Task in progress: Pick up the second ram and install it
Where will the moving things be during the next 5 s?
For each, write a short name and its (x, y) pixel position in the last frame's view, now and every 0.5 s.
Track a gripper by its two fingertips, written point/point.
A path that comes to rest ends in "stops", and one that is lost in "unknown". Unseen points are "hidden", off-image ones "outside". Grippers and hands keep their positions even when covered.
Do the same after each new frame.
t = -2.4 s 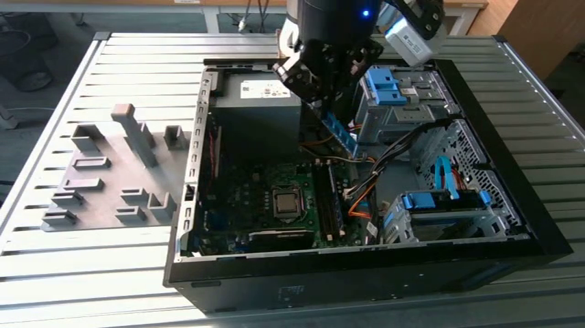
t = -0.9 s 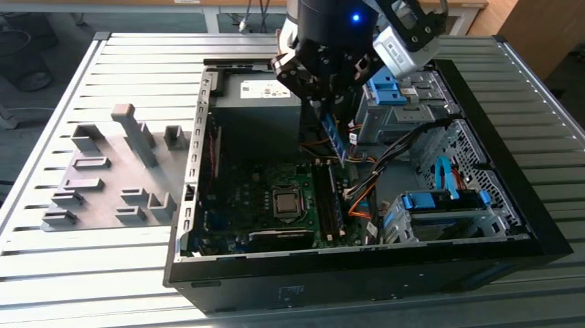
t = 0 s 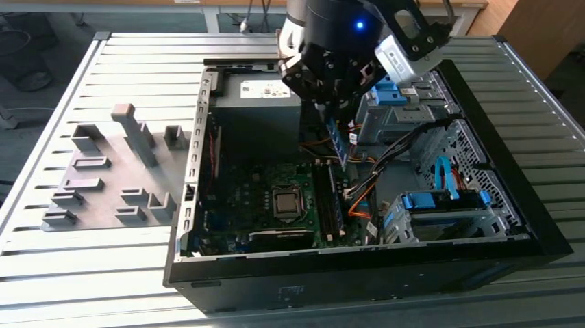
blue RAM stick: (335, 138) (338, 142) (339, 146) (338, 150) (337, 153) (334, 156) (333, 159) (331, 161) (330, 164) (329, 168) (328, 172)
gripper: (329, 122)/(326, 123) (335, 126)/(332, 127) (335, 131)/(332, 131) (334, 134)/(331, 134) (333, 136)/(330, 137) (332, 140)/(329, 140) (330, 141)/(327, 142) (329, 143)/(326, 143) (328, 145)/(326, 145) (328, 149)/(325, 149) (327, 154)/(325, 154)

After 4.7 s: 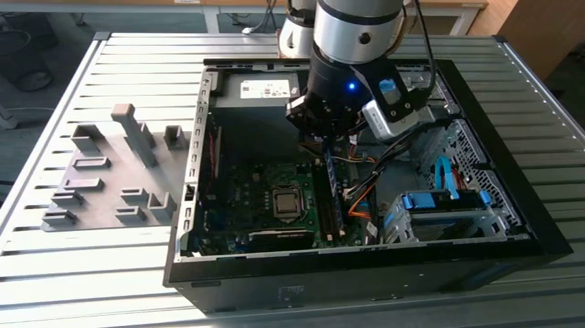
blue RAM stick: (329, 169) (328, 173) (327, 176) (326, 180) (326, 184) (326, 186) (326, 188) (325, 191) (325, 193) stops
gripper: (327, 151)/(325, 151) (327, 155)/(325, 155) (323, 157)/(320, 157) (323, 162)/(321, 162) (325, 167)/(322, 167) (326, 170)/(323, 171) (326, 174)/(323, 174) (325, 177)/(323, 177) (326, 180)/(323, 180) (325, 183)/(323, 183) (325, 185)/(322, 185)

